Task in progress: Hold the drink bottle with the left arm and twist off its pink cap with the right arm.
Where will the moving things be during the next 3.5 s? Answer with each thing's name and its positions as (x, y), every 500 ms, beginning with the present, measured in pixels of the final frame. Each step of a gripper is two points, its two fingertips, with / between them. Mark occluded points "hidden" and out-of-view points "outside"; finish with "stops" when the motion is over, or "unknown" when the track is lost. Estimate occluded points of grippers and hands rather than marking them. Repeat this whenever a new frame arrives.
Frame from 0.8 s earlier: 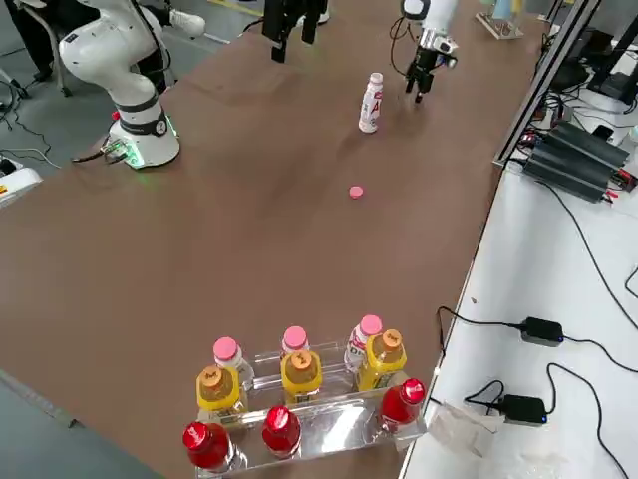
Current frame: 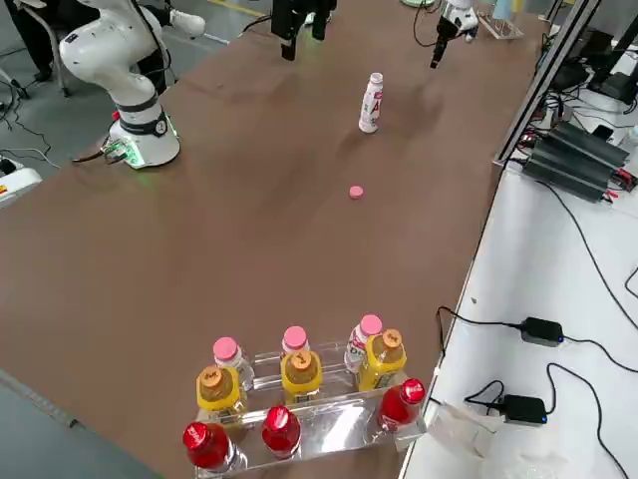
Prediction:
robot's left gripper: (431, 66)/(434, 52) (436, 50)/(441, 36) (447, 23)/(452, 9) outside outside outside outside outside
robot's right gripper: (290, 57)/(317, 39) (295, 56)/(323, 37) (301, 47)/(328, 29) (303, 48)/(331, 29) (305, 48)/(334, 29) (311, 48)/(340, 29) (293, 49)/(322, 31) (304, 42)/(329, 23)

